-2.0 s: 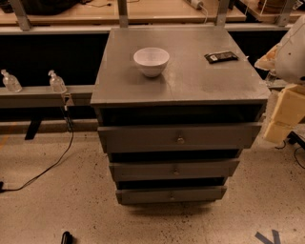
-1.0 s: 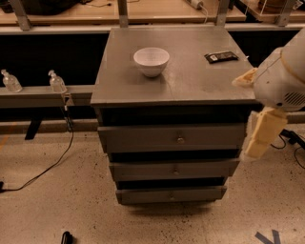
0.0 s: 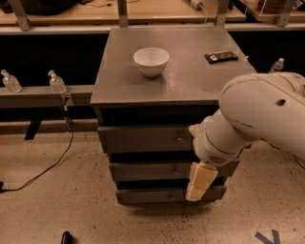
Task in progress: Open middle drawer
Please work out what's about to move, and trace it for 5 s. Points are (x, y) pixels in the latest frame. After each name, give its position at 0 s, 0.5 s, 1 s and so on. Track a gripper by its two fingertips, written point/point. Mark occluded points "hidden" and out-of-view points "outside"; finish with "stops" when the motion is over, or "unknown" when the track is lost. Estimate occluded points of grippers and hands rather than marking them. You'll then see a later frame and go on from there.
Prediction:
robot gripper: (189, 128)/(192, 199) (189, 136)/(189, 205) (185, 164)/(179, 225) (177, 150)/(160, 206) (178, 151)/(161, 208) (192, 150)/(173, 202) (205, 150)/(185, 196) (206, 150)/(187, 194) (206, 150)/(190, 191) (206, 149)/(191, 188) (205, 148)/(189, 182)

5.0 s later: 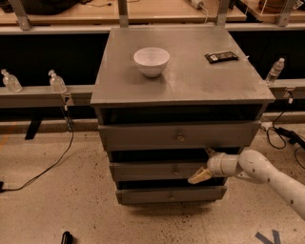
robot gripper: (205, 148)/(189, 182) (203, 149)/(189, 179) (195, 153)/(187, 171) (193, 155)/(189, 166) (192, 156)/(189, 165) (192, 156)/(189, 165) (192, 155)/(189, 164) (196, 152)/(188, 173) (200, 148)/(188, 182) (197, 152)/(189, 175) (195, 158)/(190, 171)

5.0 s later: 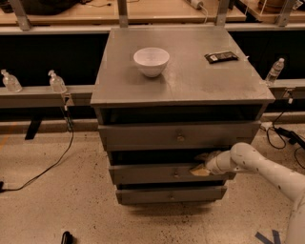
robot gripper: (195, 158)/(190, 171) (195, 158)/(190, 171) (195, 158)/(190, 171) (200, 154)/(191, 181) (204, 159)/(193, 186) (206, 164)/(195, 188) (208, 164)/(196, 187) (209, 160)/(199, 183) (210, 157)/(201, 179) stops

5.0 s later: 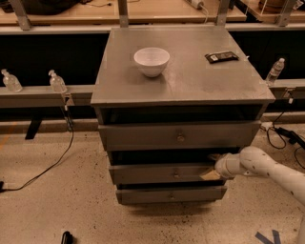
robot gripper: (208, 156)/(200, 177) (209, 163)/(200, 183) (211, 171)/(201, 190) (209, 167)/(200, 187) (207, 163)/(199, 183) (204, 160)/(197, 179) (201, 157)/(195, 175) (202, 160)/(195, 180) (202, 168)/(195, 184) (203, 171)/(196, 188) (204, 172)/(197, 188)

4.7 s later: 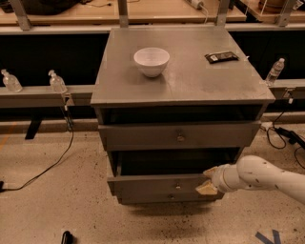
robot gripper: (203, 173)/(196, 189) (205, 172)/(198, 187) (204, 170)/(198, 186) (202, 169)/(198, 186) (201, 168)/(198, 186) (200, 168)/(197, 186) (202, 167)/(197, 187) (205, 170)/(199, 192) (206, 178)/(200, 198) (206, 181)/(201, 198) (205, 174)/(201, 185)

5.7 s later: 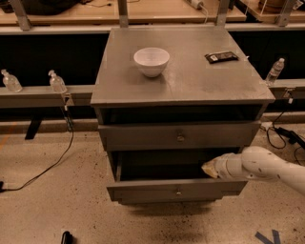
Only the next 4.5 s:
robot gripper: (203, 165)/(202, 168) (205, 163)/(204, 166) (207, 169)/(206, 173) (209, 173)/(208, 178) (209, 173)/(209, 179) (210, 170)/(210, 174) (209, 168)/(209, 173) (206, 163)/(206, 168) (204, 163)/(204, 168) (203, 167)/(204, 173)

